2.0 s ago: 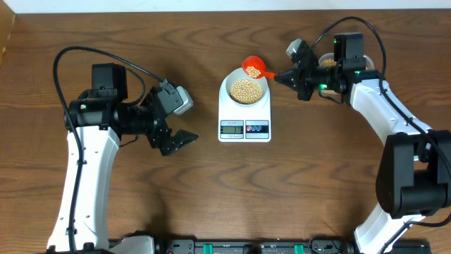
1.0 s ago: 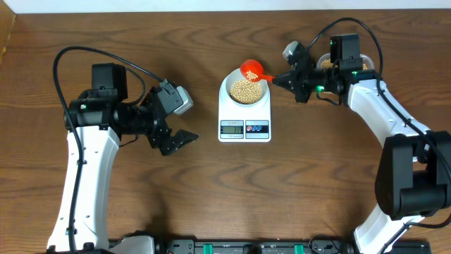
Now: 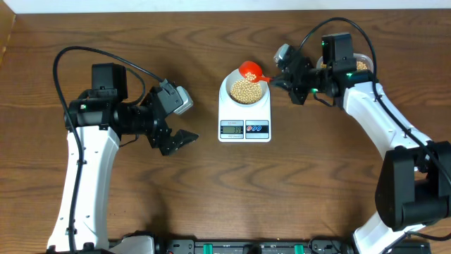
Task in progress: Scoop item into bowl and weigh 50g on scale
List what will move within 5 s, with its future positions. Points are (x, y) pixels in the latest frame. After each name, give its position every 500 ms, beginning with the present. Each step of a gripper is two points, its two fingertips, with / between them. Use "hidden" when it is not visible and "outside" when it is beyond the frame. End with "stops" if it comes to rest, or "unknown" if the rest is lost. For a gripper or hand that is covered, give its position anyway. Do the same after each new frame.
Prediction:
red measuring scoop: (259, 75) (256, 77) (300, 74) (344, 72) (356, 72) (353, 74) (364, 72) (362, 65) (314, 64) (276, 67) (265, 71)
robot's right gripper: (272, 81)/(272, 81) (267, 83)/(267, 83) (308, 56)/(308, 56) (367, 72)/(367, 72) (361, 78)/(361, 78) (350, 81)/(350, 81) (368, 80)/(368, 80) (371, 75)/(371, 75) (324, 72)/(324, 72) (289, 74)/(289, 74) (278, 78)/(278, 78)

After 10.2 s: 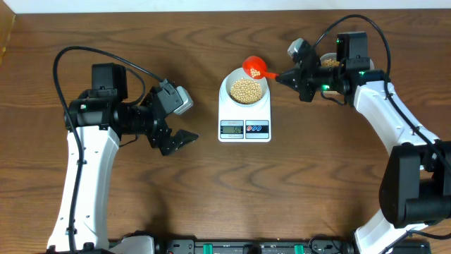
red measuring scoop: (264, 72) (264, 70) (289, 68) (315, 66) (338, 66) (355, 71) (357, 72) (359, 68) (369, 55) (371, 74) (343, 121)
robot's right gripper: (277, 78)/(277, 78) (277, 76)/(277, 76) (291, 71)/(291, 71) (323, 67)/(323, 67) (355, 74)/(355, 74) (364, 79)/(364, 79) (363, 82)/(363, 82) (373, 68)/(373, 68) (370, 67)/(370, 67) (402, 66)/(402, 66) (351, 128)/(351, 128)

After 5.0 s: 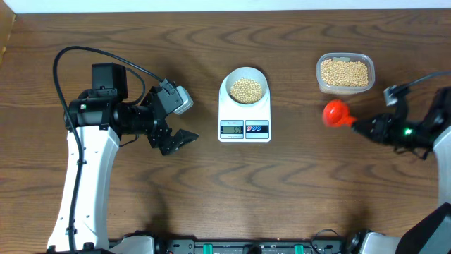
red measuring scoop: (345, 119) (327, 141) (324, 143) (326, 137) (330, 146) stops
robot's right gripper: (354, 125)/(354, 125) (331, 151)/(331, 152) (328, 146)/(343, 151) (332, 132)/(353, 133) (336, 126)/(358, 128) (344, 101)/(359, 99) (347, 97)/(355, 103) (346, 99)/(356, 104) (329, 108)/(351, 111) (314, 126)/(347, 123) (327, 141)/(364, 134)

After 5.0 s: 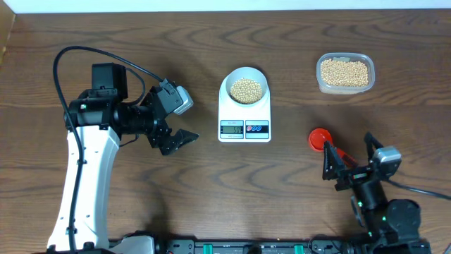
robot's left gripper: (181, 105)/(196, 136) (181, 105)/(196, 136) (181, 105)/(196, 136) (181, 105)/(196, 136) (181, 105)/(196, 136) (181, 105)/(196, 136) (181, 102)/(196, 134) (181, 100)/(196, 132) (139, 103)/(166, 132) (130, 136)/(167, 167) (138, 140)/(175, 173)
robot's right gripper: (327, 141)/(364, 135) (320, 146)/(356, 139) stops

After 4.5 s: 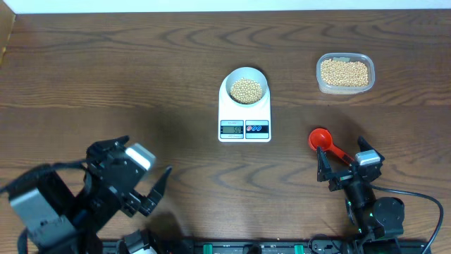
robot's left gripper: (130, 136)/(167, 167) (138, 140)/(175, 173) (150, 136)/(184, 171) (134, 146)/(173, 156) (126, 140)/(165, 145) (117, 139)/(154, 136) (120, 138)/(157, 135) (131, 143)/(167, 143) stops

